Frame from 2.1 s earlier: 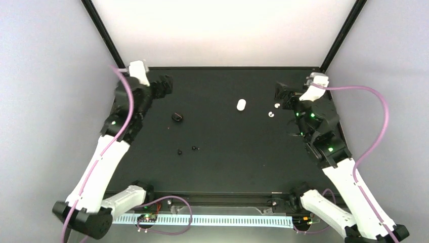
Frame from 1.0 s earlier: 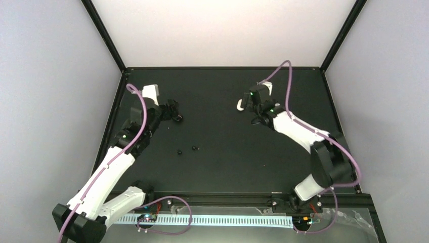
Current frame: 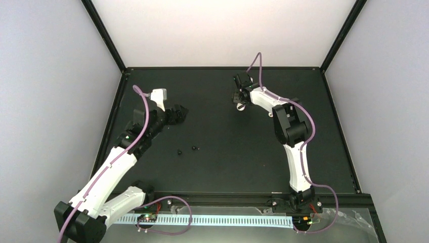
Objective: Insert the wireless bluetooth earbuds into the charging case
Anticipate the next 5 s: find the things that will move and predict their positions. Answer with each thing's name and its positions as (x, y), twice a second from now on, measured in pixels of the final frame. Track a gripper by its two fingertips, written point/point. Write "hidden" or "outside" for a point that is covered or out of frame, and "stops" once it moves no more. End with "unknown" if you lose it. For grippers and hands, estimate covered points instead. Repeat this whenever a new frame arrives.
white charging case: (241, 105) (241, 109) (240, 127) (238, 144) hidden (237, 145) (239, 146) (239, 146) hidden (237, 137) (235, 136)
left gripper: (187, 113)/(185, 108) (188, 113)/(186, 108) (190, 114)/(188, 109) (192, 114)/(190, 110) (193, 114)/(191, 110) (193, 114)/(191, 110) (194, 115)/(192, 111) (194, 115)/(192, 111) (197, 117)/(195, 113) (209, 129)/(208, 124) (227, 140)/(225, 133)
right gripper: (235, 103)/(245, 104) (237, 108)/(245, 109) (236, 127)/(244, 127) (234, 147)/(242, 144) (234, 148)/(243, 145) (233, 146)/(241, 144) (235, 148)/(243, 145) (236, 149)/(244, 146) (237, 147)/(242, 141) (237, 142)/(240, 135) (234, 142)/(238, 134)

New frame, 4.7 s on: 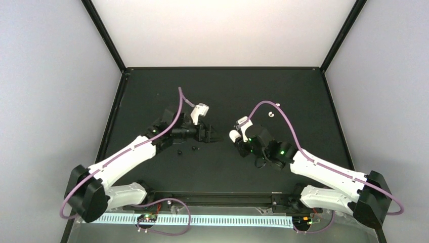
white charging case: (235, 136) (234, 136) (234, 136) (234, 136) (224, 135) (211, 136) (205, 138) (203, 139) (204, 141) (205, 143) (205, 145)
left gripper: (223, 140)/(221, 134) (231, 140)/(228, 132) (234, 141)/(232, 133) (235, 141)/(234, 134) (226, 140)/(225, 134) (212, 142)/(212, 134) (207, 144)/(207, 136) (205, 146)/(205, 137) (206, 149)/(206, 141) (206, 152)/(207, 144) (206, 154)/(207, 146)
right gripper: (235, 142)/(239, 134) (233, 142)/(238, 134) (232, 143)/(238, 133) (231, 145)/(238, 132) (234, 142)/(243, 125) (225, 145)/(234, 125) (214, 146)/(223, 126) (211, 141)/(220, 122) (210, 134)/(221, 116) (207, 139)/(212, 127) (205, 142)/(207, 134)

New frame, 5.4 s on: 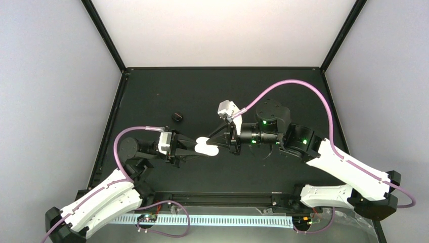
white charging case: (206, 146) (208, 142) (211, 139) (214, 139) (213, 139) (212, 139) (208, 140) (204, 142) (202, 142) stops
left gripper: (207, 155)/(208, 147) (210, 153)/(211, 143) (212, 150)/(214, 140) (214, 148)/(217, 139) (214, 147)/(216, 139) (213, 147)/(215, 139) (209, 149)/(211, 141) (205, 150)/(206, 142) (203, 151)/(204, 142) stops
right gripper: (206, 142)/(208, 136) (209, 138)/(211, 133) (212, 135)/(214, 130) (214, 135)/(217, 130) (214, 135)/(217, 130) (217, 133)/(219, 127) (235, 124)/(234, 114) (253, 115)/(248, 101) (265, 113)/(265, 99) (268, 111)/(273, 100) (265, 110)/(272, 100)

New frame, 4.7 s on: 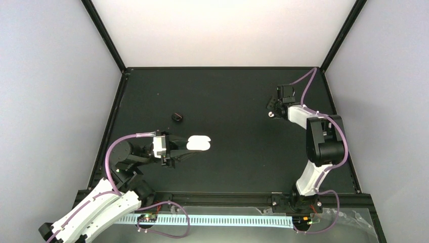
right gripper: (267, 109)/(273, 99) (264, 110)/(271, 101) (262, 110)/(270, 104) (256, 106)/(265, 104) (255, 106)/(264, 106) (257, 110)/(268, 111) (259, 110)/(270, 112) (263, 112)/(272, 113) (266, 114)/(272, 114) (267, 114)/(271, 114) (259, 113)/(261, 111)

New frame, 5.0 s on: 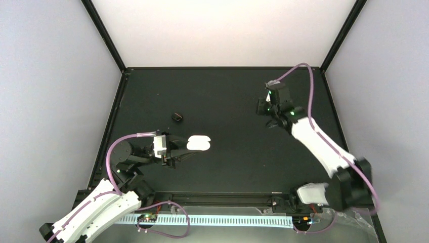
white charging case: (198, 142) (205, 146) (210, 148) (211, 149) (210, 150) (210, 150) (210, 151) (210, 151) (210, 150) (208, 150) (206, 147)
white earbud: hidden (238, 140) (224, 155) (218, 157) (218, 156) (217, 156) (216, 156) (215, 157) (215, 156) (214, 154) (212, 152)
left gripper: (200, 152)/(200, 142) (204, 155)/(206, 146) (208, 157)/(211, 149) (209, 158)/(211, 150) (208, 158)/(211, 150) (208, 159)/(211, 151) (208, 159)/(210, 151) (208, 160)/(210, 151) (208, 160)/(210, 151) (207, 158)/(209, 150) (205, 156)/(207, 147)
right gripper: (258, 113)/(261, 111) (243, 137)/(244, 134) (226, 158)/(226, 155) (220, 159)/(221, 156) (220, 158)/(221, 155) (219, 157)/(220, 153) (218, 157)/(219, 153) (218, 158)/(218, 152) (226, 154)/(227, 141) (246, 132)/(252, 117) (266, 101)/(273, 94)

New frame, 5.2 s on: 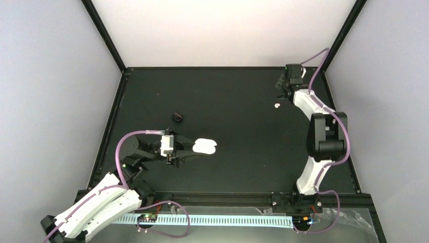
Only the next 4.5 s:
right gripper: (276, 87)/(283, 83) (271, 89)/(280, 88) (270, 94)/(279, 95) (270, 98)/(280, 100) (271, 101)/(281, 103) (274, 104)/(282, 106) (276, 107)/(282, 108) (270, 107)/(274, 108) (253, 124)/(257, 123) (244, 141)/(248, 140)

